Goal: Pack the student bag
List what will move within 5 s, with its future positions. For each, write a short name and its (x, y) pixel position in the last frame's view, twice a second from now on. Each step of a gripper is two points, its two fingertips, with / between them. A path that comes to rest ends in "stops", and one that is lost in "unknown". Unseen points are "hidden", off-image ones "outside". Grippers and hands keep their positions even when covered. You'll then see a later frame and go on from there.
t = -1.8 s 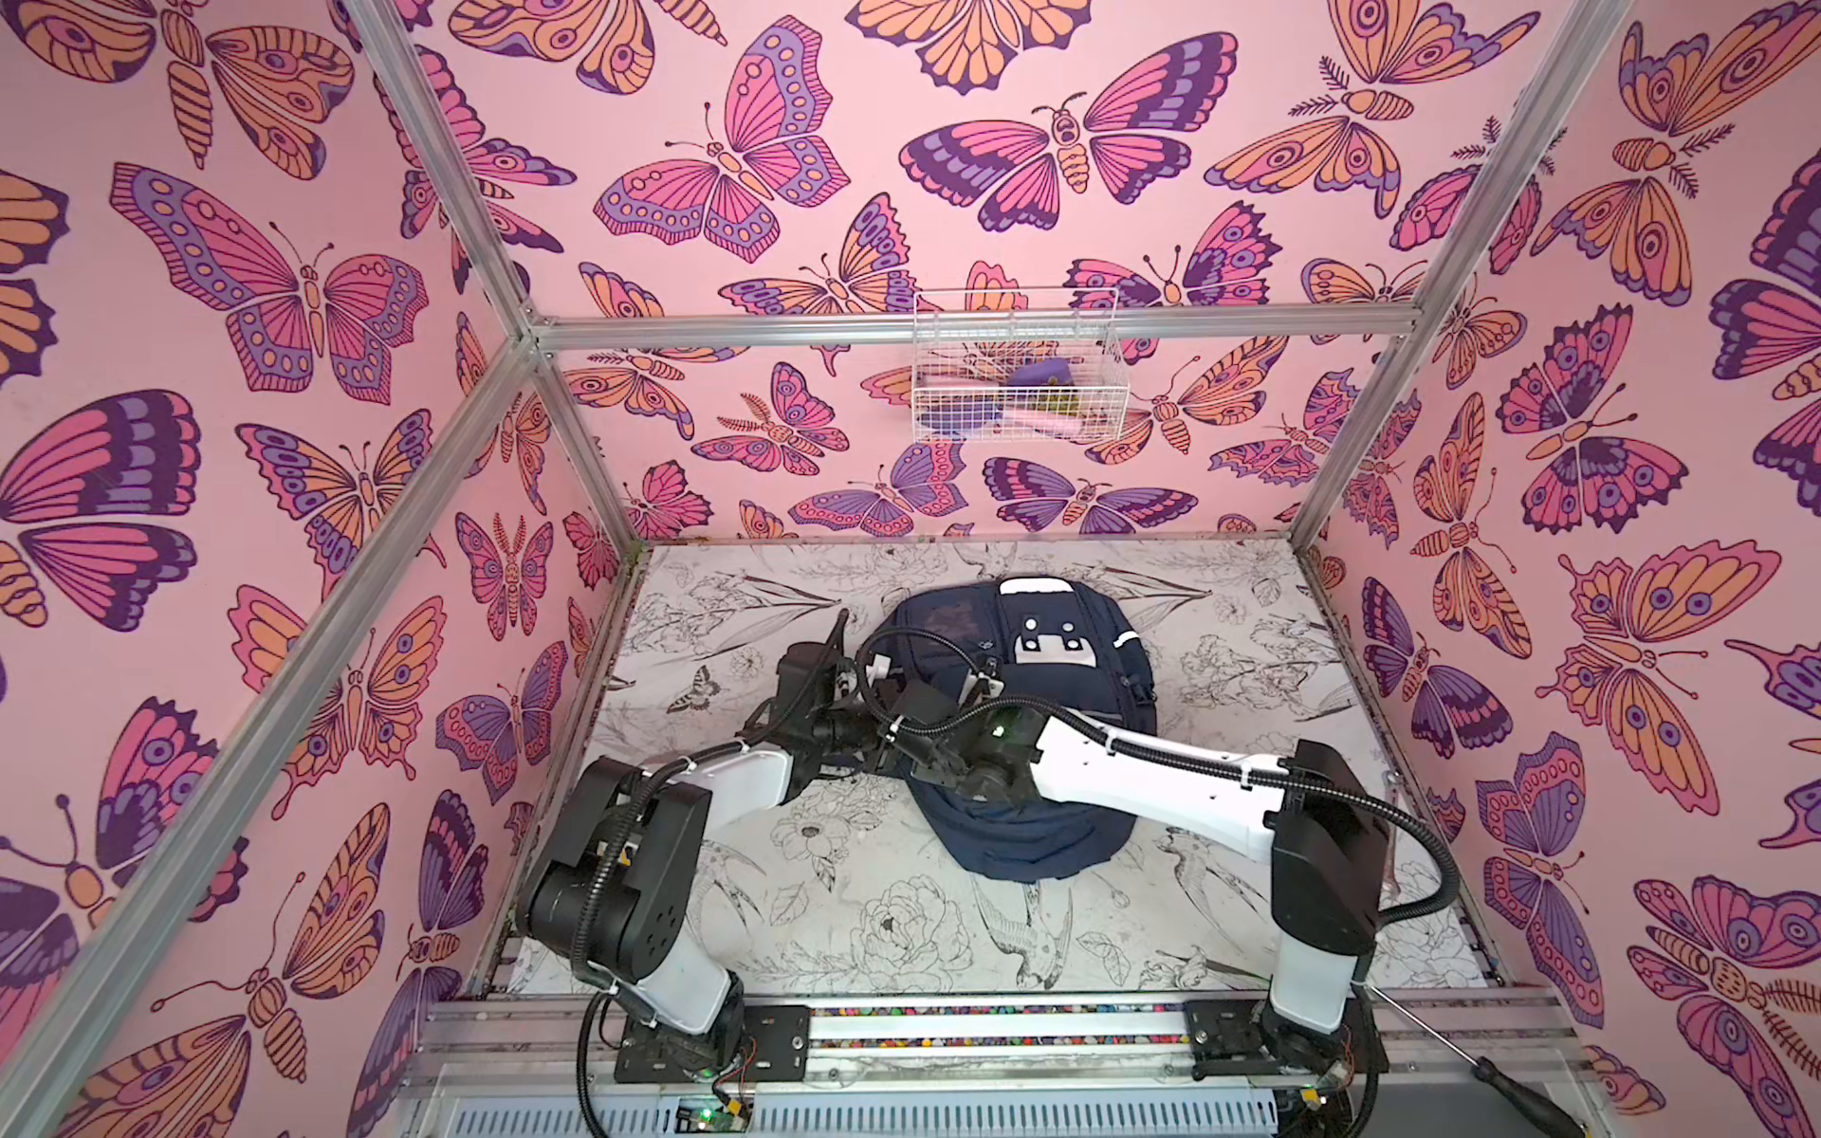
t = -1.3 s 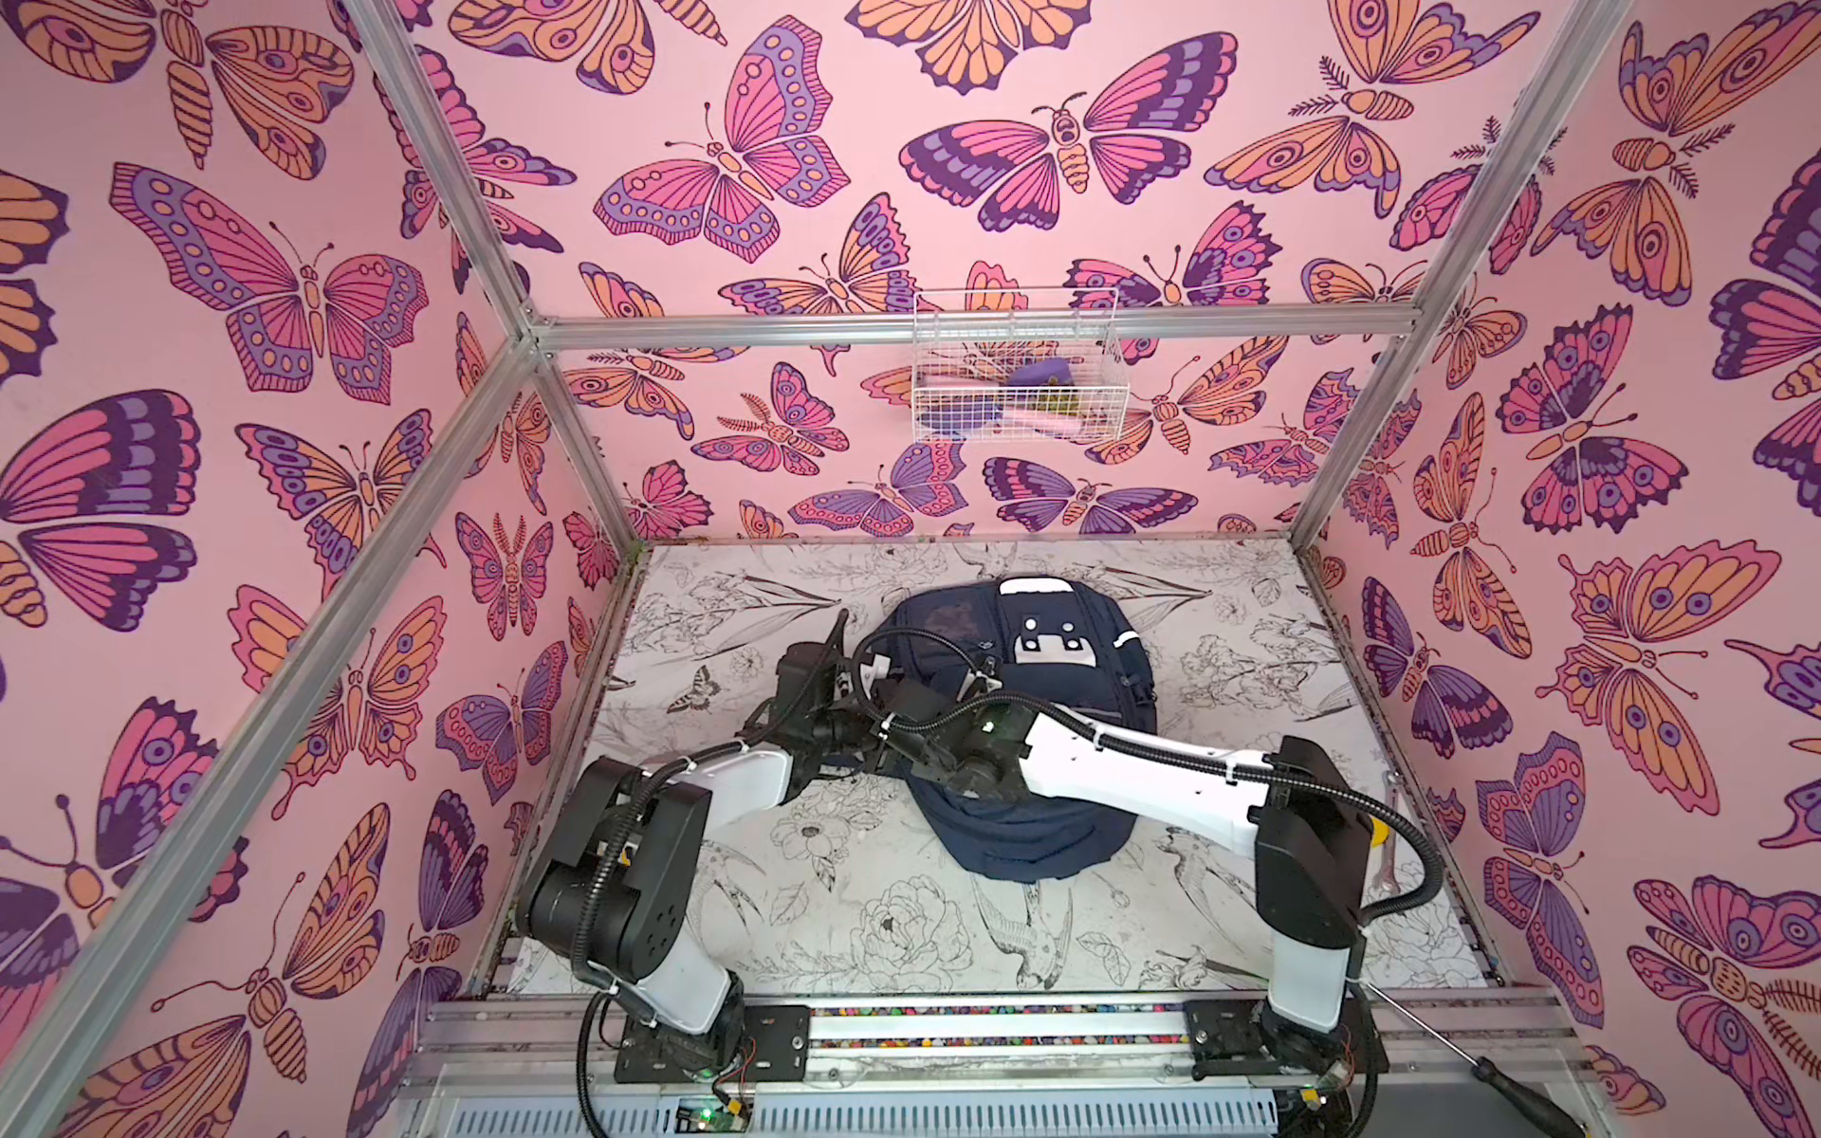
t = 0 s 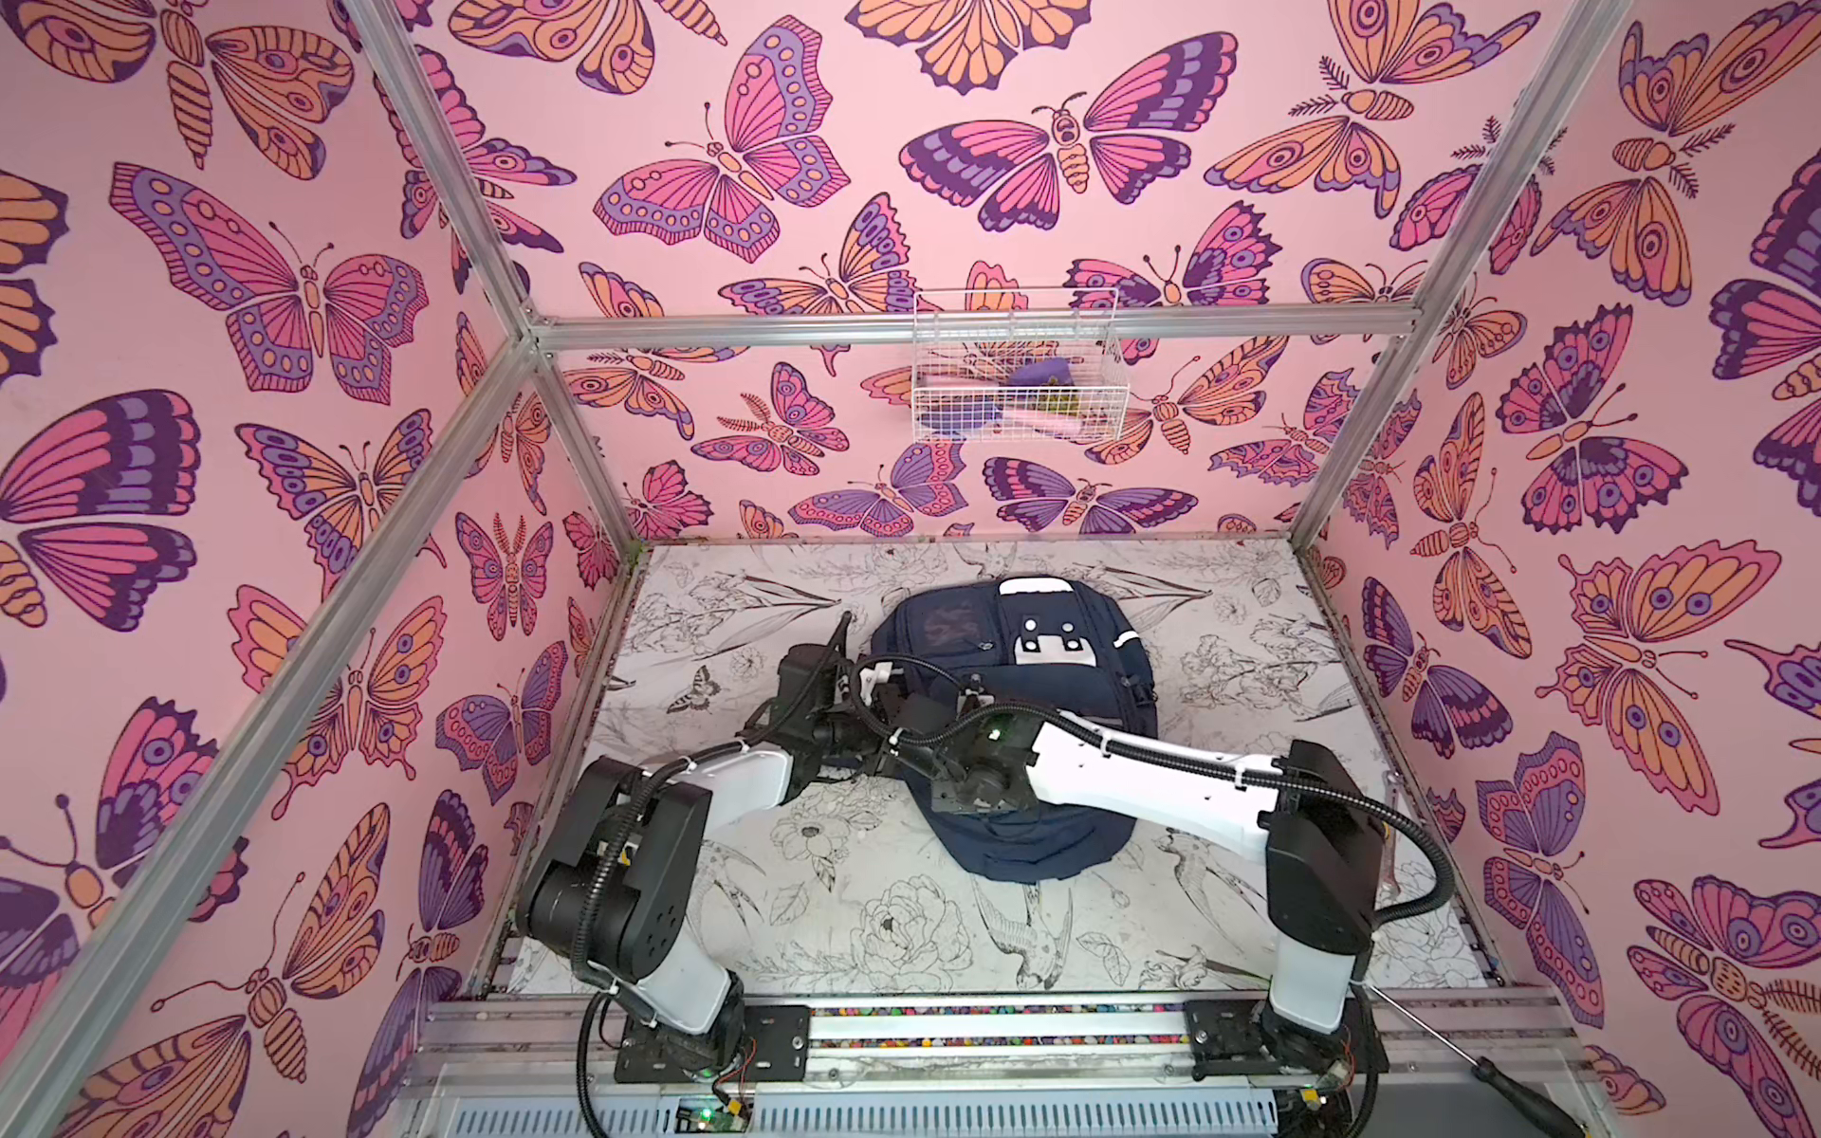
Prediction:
right gripper: (891, 748)/(902, 765) (913, 765)/(925, 780) (953, 794)/(967, 805) (944, 791)/(958, 802) (936, 788)/(950, 799) (934, 786)/(948, 797) (928, 777)/(942, 788) (945, 779)/(960, 791) (963, 781)/(977, 793) (990, 785)/(1004, 797) (1007, 794)/(1021, 805)

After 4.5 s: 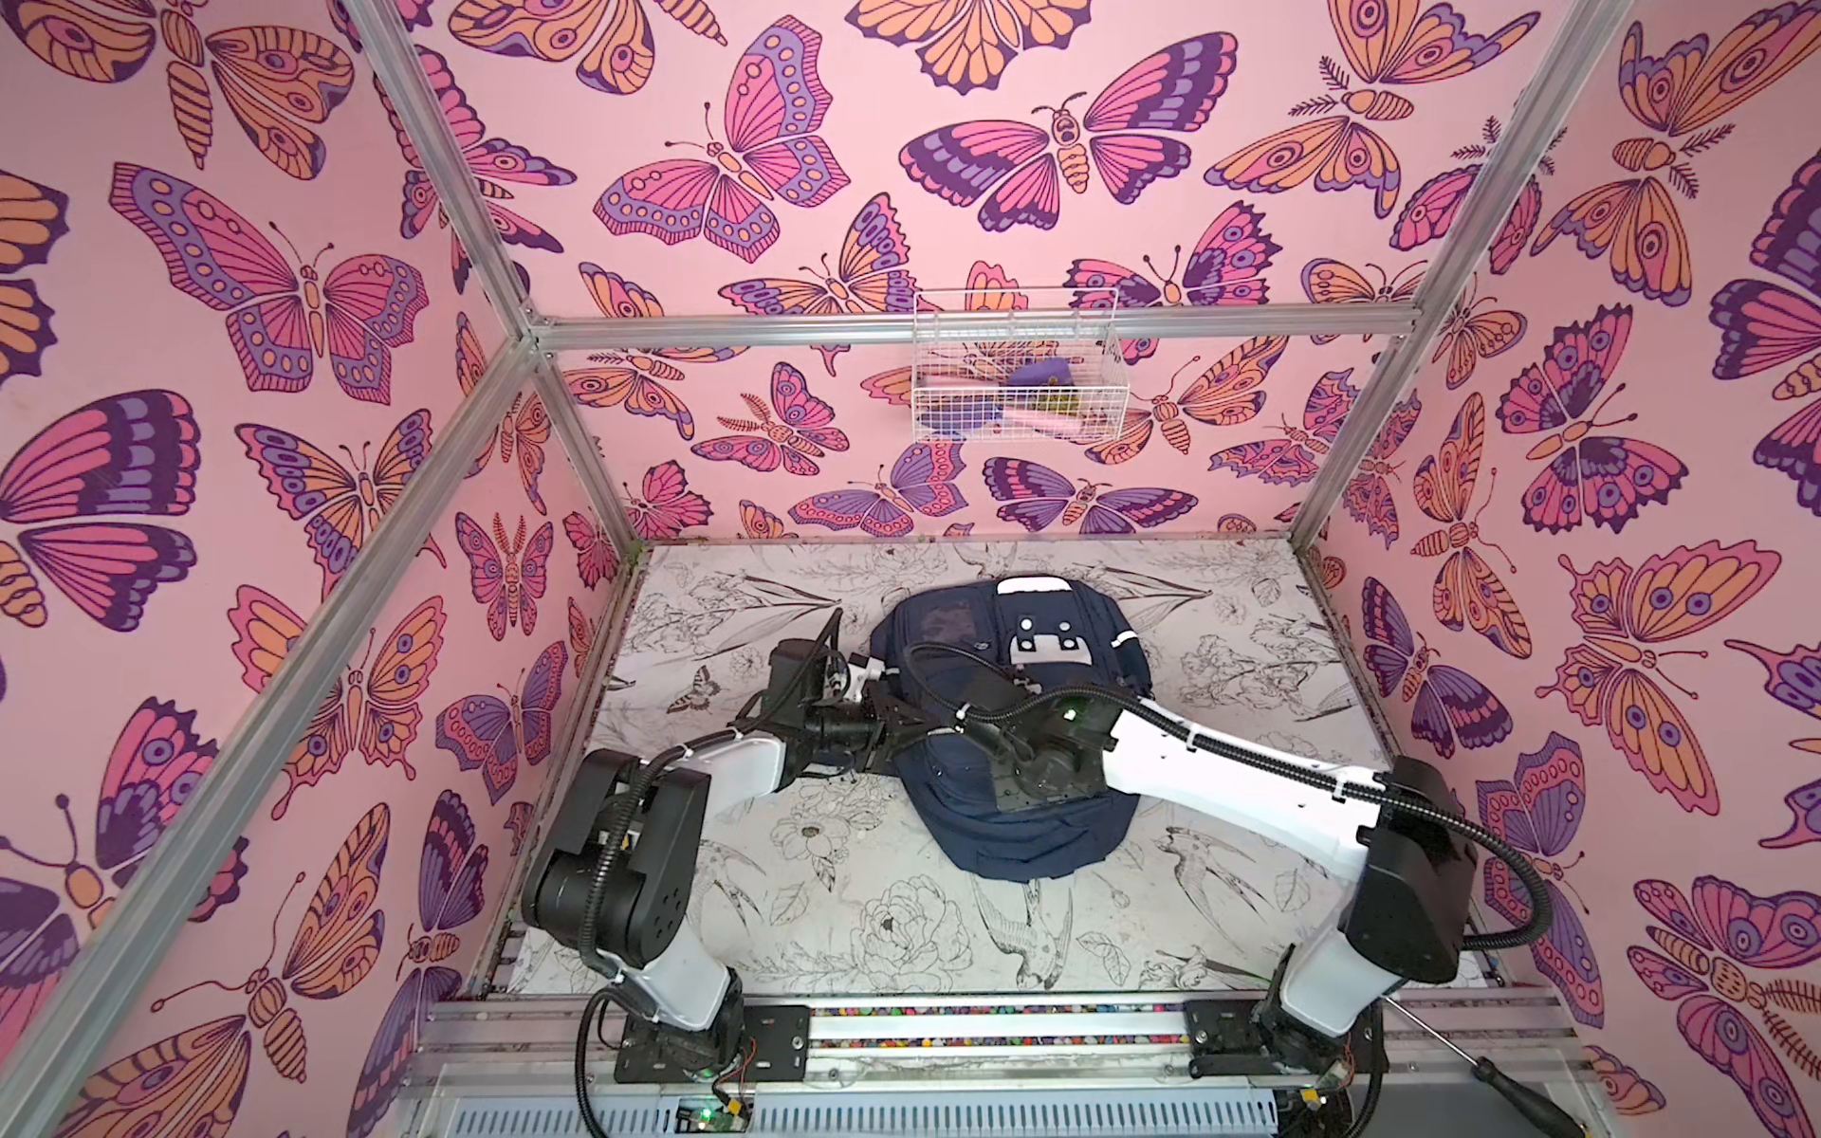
left gripper: (899, 723)/(899, 734) (885, 720)/(885, 734) (908, 720)/(896, 754) (928, 757)/(910, 794) (928, 754)/(910, 788) (925, 748)/(908, 780) (918, 749)/(905, 774) (910, 754)/(902, 771) stops
right gripper: (990, 785)/(1004, 797) (1007, 794)/(1021, 805) (1016, 794)/(1030, 805) (999, 797)/(1013, 805) (996, 797)/(1010, 805) (1007, 794)/(1021, 802) (1047, 793)/(1058, 801) (1088, 774)/(1097, 786) (1108, 746)/(1114, 757) (1085, 796)/(1095, 806) (1071, 809)/(1082, 817)

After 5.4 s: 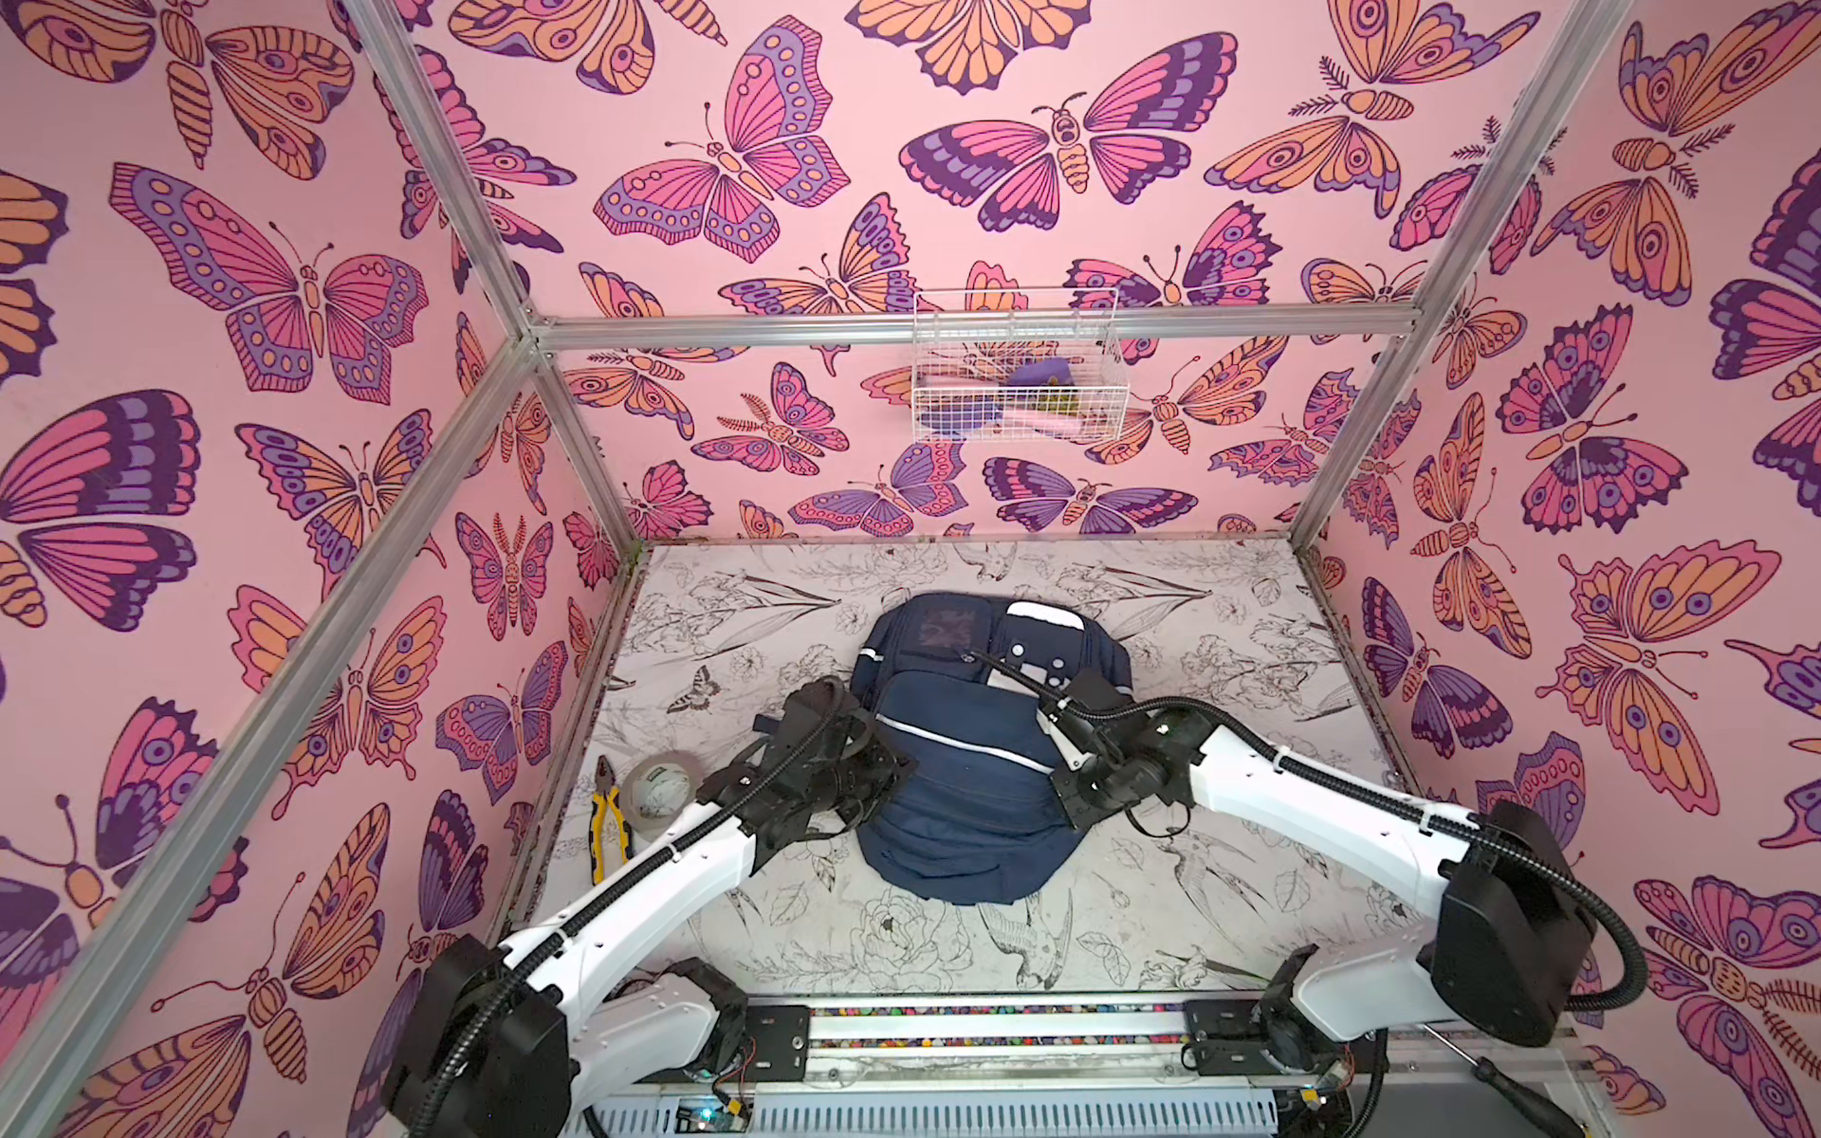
left gripper: (902, 760)/(896, 774) (902, 762)/(896, 780) (910, 777)/(899, 797) (926, 775)/(908, 801) (939, 747)/(922, 779) (953, 720)/(936, 757) (797, 640)/(823, 674) (674, 710)/(721, 709) (683, 714)/(763, 710) stops
right gripper: (1067, 805)/(1078, 814) (1070, 780)/(1081, 788) (1070, 768)/(1081, 777) (1077, 761)/(1088, 770) (1098, 736)/(1105, 753) (1118, 711)/(1121, 737) (1194, 710)/(1206, 733) (1233, 716)/(1279, 718) (1209, 712)/(1292, 721) (1189, 703)/(1272, 714) (1189, 703)/(1272, 714)

